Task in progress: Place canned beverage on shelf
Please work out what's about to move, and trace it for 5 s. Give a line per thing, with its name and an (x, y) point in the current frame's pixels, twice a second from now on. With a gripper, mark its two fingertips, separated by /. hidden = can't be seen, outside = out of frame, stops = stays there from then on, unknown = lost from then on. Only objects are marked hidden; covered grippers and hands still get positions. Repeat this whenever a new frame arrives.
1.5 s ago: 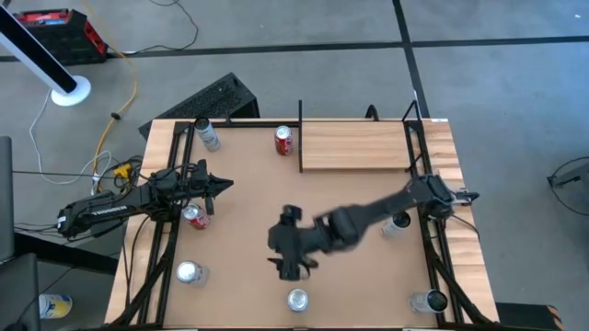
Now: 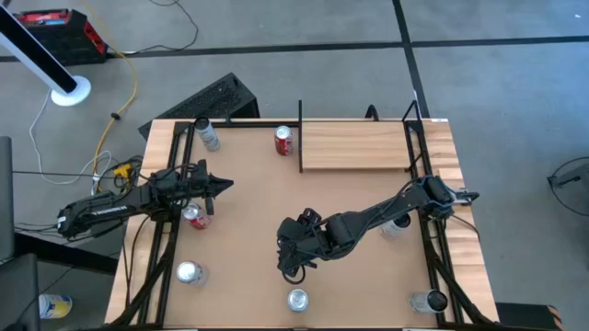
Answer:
slim white can with black lid: hidden hidden hidden hidden hidden hidden (328, 131) (320, 124) (316, 121) stops
robot's right gripper: (278, 251)/(290, 229) (278, 253)/(289, 232) (277, 254)/(287, 231) (279, 252)/(288, 232) (294, 229)/(300, 211) (325, 171)/(328, 155) (330, 128)/(331, 113) (322, 115)/(320, 103) (315, 118)/(312, 106) (315, 117)/(312, 103) (315, 115)/(311, 98)

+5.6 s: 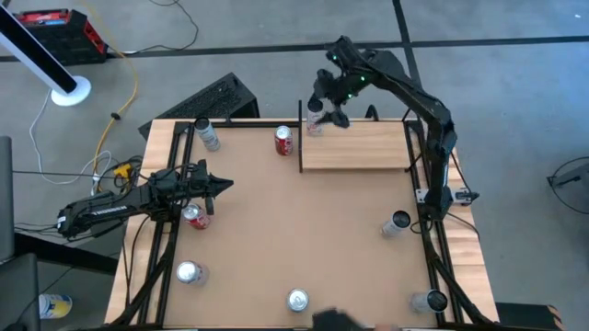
slim white can with black lid: (396, 224) (396, 224) (396, 224) (396, 224) (396, 224) (396, 224) (396, 224) (396, 224) hidden (371, 233) (329, 241)
robot's right gripper: (314, 127)/(308, 107) (328, 220)/(318, 198) (325, 281)/(318, 252) (336, 264)/(335, 237) (385, 215)/(401, 199) (394, 214)/(412, 201) (384, 210)/(402, 200) (390, 222)/(408, 210) (391, 224)/(408, 212) (372, 234)/(378, 218) (329, 248)/(320, 230)

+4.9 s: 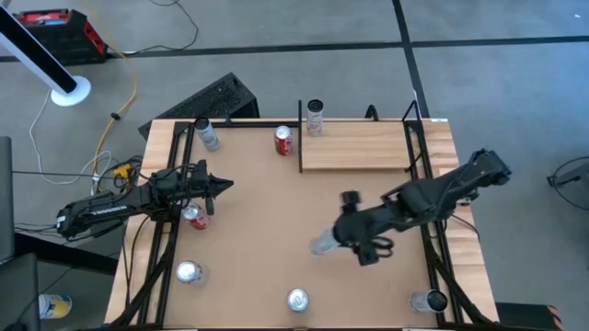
slim white can with black lid: (329, 241) hidden hidden hidden hidden hidden hidden (284, 205) stops
robot's right gripper: (338, 245)/(333, 226) (309, 251)/(296, 237) (312, 209)/(317, 191) (301, 185)/(312, 172) (288, 198)/(297, 184) (282, 202)/(290, 188) (280, 206)/(289, 189) (281, 201)/(288, 182) (327, 216)/(326, 192) (347, 251)/(338, 225) (353, 237)/(350, 213)

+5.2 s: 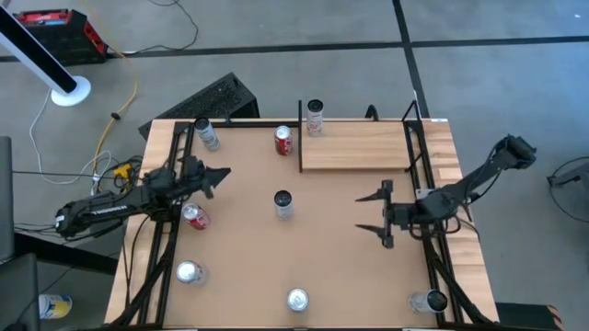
slim white can with black lid: (284, 205) (284, 205) (284, 205) (284, 205) (284, 205) (284, 205) (284, 205) (284, 207) (292, 220) (294, 228) (294, 231)
robot's left gripper: (231, 170)/(231, 170) (245, 179)/(245, 179) (279, 190)/(279, 198) (292, 175)/(297, 198) (292, 179)/(298, 201) (288, 182)/(294, 205) (287, 187)/(292, 210) (289, 197)/(290, 213) (297, 209)/(294, 224) (299, 219)/(292, 235) (299, 222)/(291, 238)
robot's right gripper: (355, 224)/(355, 200) (345, 209)/(349, 186) (341, 211)/(345, 188) (341, 212)/(344, 189) (341, 212)/(344, 190) (341, 213)/(344, 190) (341, 213)/(344, 190) (341, 213)/(344, 190) (335, 229)/(333, 206) (312, 240)/(306, 218) (298, 253)/(288, 234)

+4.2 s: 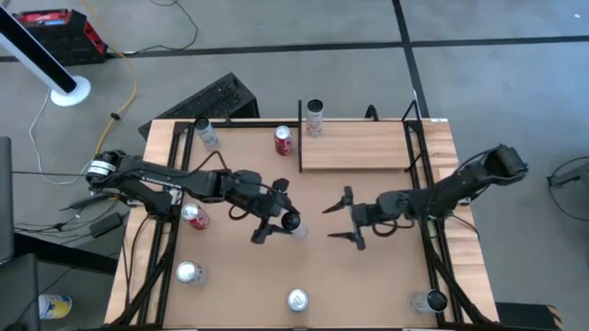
slim white can with black lid: (294, 225) (294, 229) (294, 233) (291, 227) (291, 207) (295, 195) (295, 195) (291, 197) (274, 209) (274, 226) (278, 230)
robot's left gripper: (300, 215)/(294, 231) (299, 221)/(292, 237) (299, 224)/(291, 239) (299, 218)/(291, 239) (288, 186)/(295, 207) (291, 183)/(302, 200) (293, 181)/(302, 194) (293, 187)/(300, 199) (278, 206)/(276, 221) (281, 218)/(277, 233) (288, 220)/(283, 239)
robot's right gripper: (326, 235)/(322, 212) (306, 246)/(298, 226) (298, 253)/(288, 234) (295, 246)/(289, 231) (292, 212)/(295, 196) (294, 204)/(299, 189) (294, 204)/(299, 189) (294, 209)/(301, 188) (304, 229)/(306, 205) stops

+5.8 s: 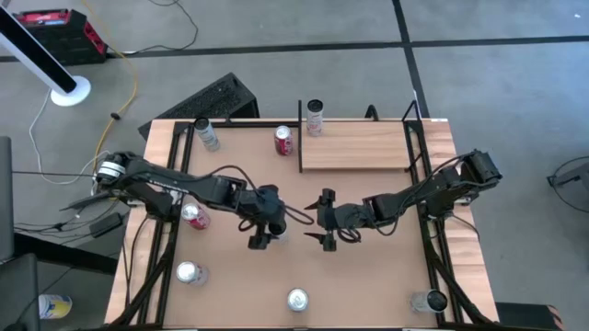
robot's left gripper: (283, 215)/(278, 238) (276, 212)/(271, 235) (271, 197)/(268, 222) (263, 195)/(261, 219) (260, 205)/(258, 227) (264, 211)/(262, 233) (265, 217)/(264, 232) (269, 236)/(269, 237) (276, 240)/(276, 240) (278, 237)/(278, 237) (279, 232)/(279, 232)
robot's right gripper: (304, 233)/(305, 209) (304, 233)/(305, 209) (305, 235)/(305, 211) (296, 242)/(294, 218) (287, 240)/(283, 216) (292, 247)/(286, 222) (302, 240)/(297, 218) (303, 229)/(303, 227) (296, 228)/(296, 227) (295, 231)/(295, 231) (296, 237)/(296, 236)

